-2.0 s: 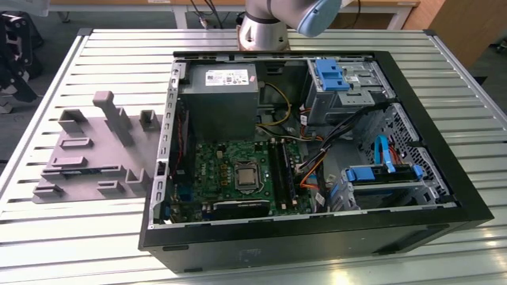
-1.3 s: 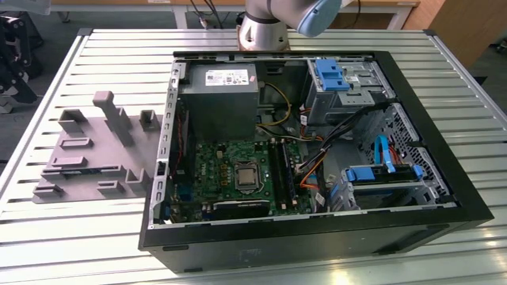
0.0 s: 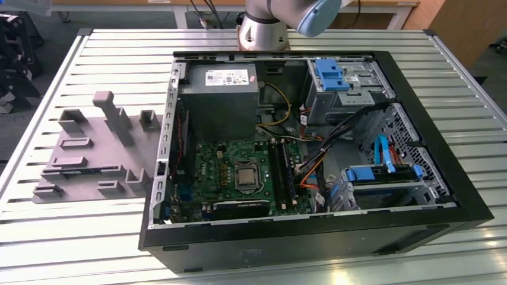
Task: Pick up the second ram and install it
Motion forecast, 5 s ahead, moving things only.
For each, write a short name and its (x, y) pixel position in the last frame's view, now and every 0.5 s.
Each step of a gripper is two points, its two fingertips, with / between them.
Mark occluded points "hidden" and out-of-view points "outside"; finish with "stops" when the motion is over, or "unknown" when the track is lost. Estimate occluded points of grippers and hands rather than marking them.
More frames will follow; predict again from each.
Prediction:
gripper: (38, 108)/(30, 119) (38, 110)/(31, 121) (39, 112)/(32, 123) (39, 113)/(33, 123) (40, 114)/(34, 124) (41, 115)/(34, 125) (41, 115)/(35, 125) (42, 116)/(35, 126) (42, 117)/(36, 127) stops

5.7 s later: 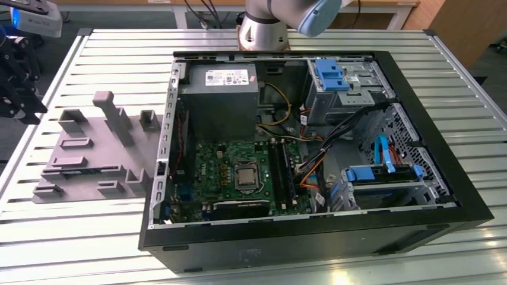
gripper: (44, 123)/(39, 133) (45, 125)/(39, 136) (46, 126)/(40, 137) (46, 128)/(41, 139) (47, 130)/(41, 140) (49, 129)/(41, 144) (51, 134)/(43, 149) (52, 137)/(45, 152) stops

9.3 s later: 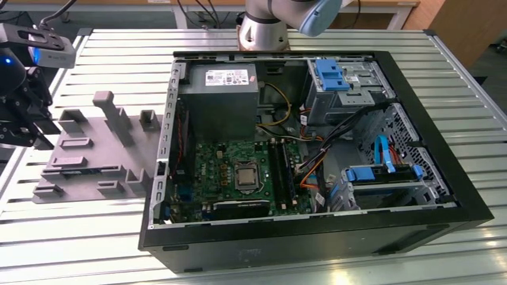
gripper: (58, 143)/(52, 157) (60, 145)/(55, 159) (62, 148)/(57, 162) (64, 150)/(59, 164) (65, 152)/(60, 166) (66, 152)/(61, 166) (66, 153)/(61, 167) (67, 154)/(62, 168) (70, 156)/(65, 171) stops

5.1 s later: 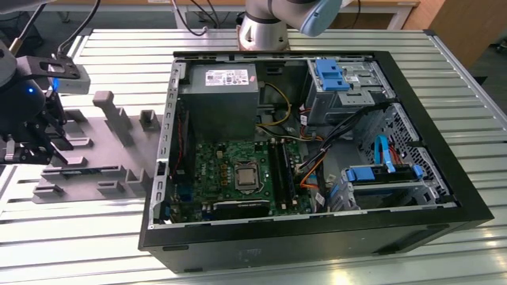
gripper: (71, 158)/(66, 171) (72, 159)/(67, 172) (72, 159)/(67, 172) (73, 159)/(68, 173) (75, 162)/(71, 175) (77, 164)/(73, 178) (80, 166)/(76, 180) stops

